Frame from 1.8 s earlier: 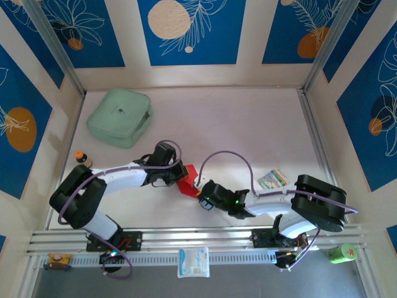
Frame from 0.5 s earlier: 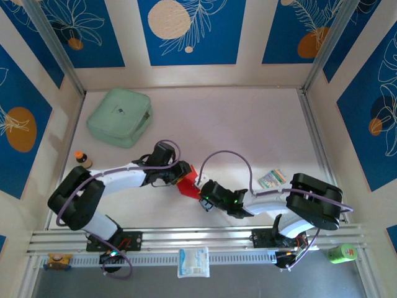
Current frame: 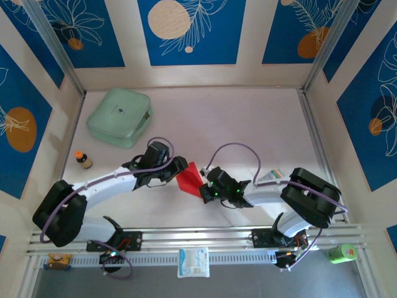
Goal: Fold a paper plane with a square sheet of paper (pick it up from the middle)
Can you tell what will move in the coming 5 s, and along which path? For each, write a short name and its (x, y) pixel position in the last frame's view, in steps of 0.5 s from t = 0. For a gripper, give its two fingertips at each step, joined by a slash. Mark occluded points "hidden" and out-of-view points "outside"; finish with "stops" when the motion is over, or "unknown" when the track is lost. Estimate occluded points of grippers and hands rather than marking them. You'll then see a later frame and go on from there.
robot's left gripper: (178, 172)/(186, 166) (188, 172)/(189, 172) (190, 172)/(191, 172) (190, 175)/(190, 174) (189, 176)/(190, 176) stops

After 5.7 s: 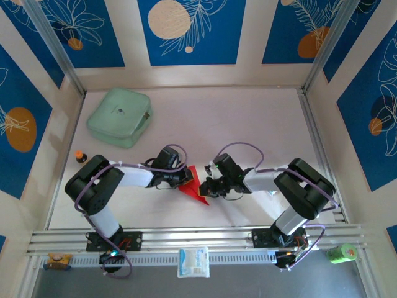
robot's right gripper: (199, 194)/(200, 194) (201, 197)/(202, 198) (202, 200)/(203, 201) (204, 204)/(204, 204) (204, 207)/(205, 207) (206, 209)/(206, 209) (210, 210)/(212, 210) (198, 194)/(198, 194) (196, 200)/(197, 200) (202, 206)/(202, 206) (206, 209)/(206, 209)

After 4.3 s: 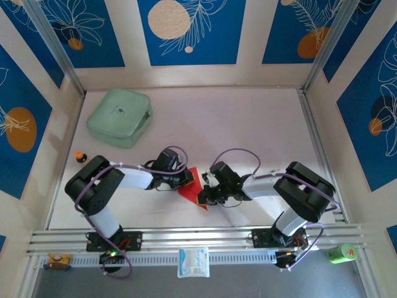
robot's left gripper: (193, 180)/(193, 180) (193, 180)/(193, 180) (193, 180)/(193, 180) (193, 180)/(193, 180) (195, 173)/(196, 173) (193, 184)/(193, 184) (191, 181)/(191, 181) (188, 176)/(188, 176) (178, 166)/(178, 166) (176, 157)/(178, 156) (190, 180)/(190, 179)
robot's right gripper: (198, 202)/(198, 202) (207, 212)/(207, 212) (198, 195)/(198, 195) stops

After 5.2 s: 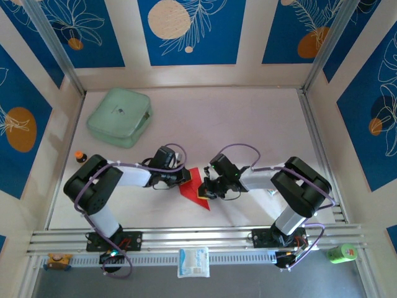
red folded paper: (192, 186) (192, 186) (192, 186) (192, 186) (192, 186) (192, 186) (192, 185) (193, 185) (194, 184) (204, 173) (220, 159)
robot's left gripper: (190, 179)/(191, 178) (191, 178)/(191, 178) (190, 178)/(191, 178) (191, 178)/(191, 177) (191, 177)/(191, 177) (191, 177)/(191, 177) (191, 177)/(191, 177) (191, 177)/(191, 177) (190, 177)/(191, 177) (184, 170)/(190, 167) (158, 162)/(168, 159)
robot's right gripper: (199, 196)/(199, 196) (192, 189)/(192, 189) (203, 200)/(203, 200) (212, 208)/(212, 208) (210, 204)/(213, 205) (209, 205)/(215, 207) (207, 205)/(212, 207) (205, 200)/(210, 202) (206, 197)/(207, 198) (213, 189)/(213, 189) (235, 173)/(235, 173)

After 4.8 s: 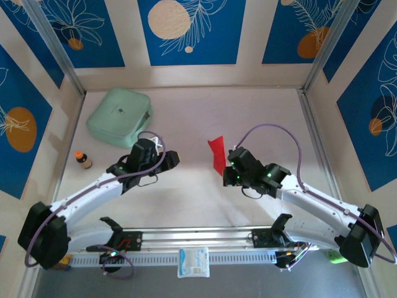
red folded paper: (218, 156) (217, 164) (197, 178) (197, 178) (197, 180) (198, 184) stops
robot's left gripper: (170, 160)/(178, 157) (146, 164)/(156, 160) (139, 166)/(149, 161) (150, 171)/(158, 167) (157, 173)/(165, 169) (171, 174)/(174, 171) (192, 178)/(194, 178) (193, 182)/(194, 181) stops
robot's right gripper: (226, 174)/(227, 174) (225, 180)/(225, 180) (196, 193)/(203, 189) (196, 183)/(198, 184) (197, 185)/(199, 186) (192, 189)/(193, 191) (208, 184)/(210, 185) (208, 186)/(214, 190) (205, 183)/(210, 187) (204, 180)/(208, 182) (205, 180)/(207, 181)

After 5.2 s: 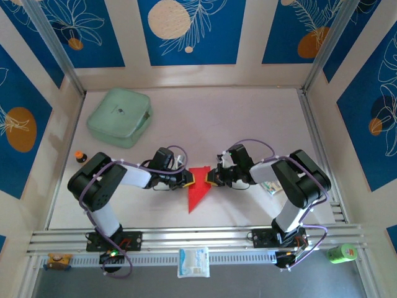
red folded paper: (199, 184) (202, 180) (207, 178) stops
robot's left gripper: (194, 182)/(194, 181) (194, 171)/(201, 171) (195, 187)/(205, 193) (196, 187)/(205, 194) (196, 187)/(205, 195) (198, 188)/(207, 197) (198, 190)/(203, 196) (198, 191)/(202, 195) (198, 191)/(200, 193) stops
robot's right gripper: (206, 180)/(206, 180) (211, 175)/(211, 175) (217, 176)/(217, 177) (216, 176)/(216, 176) (216, 176)/(216, 177) (216, 176)/(216, 177) (216, 176)/(216, 176) (216, 175)/(216, 176) (216, 176)/(216, 176) (216, 175)/(216, 176) (221, 166)/(227, 173)

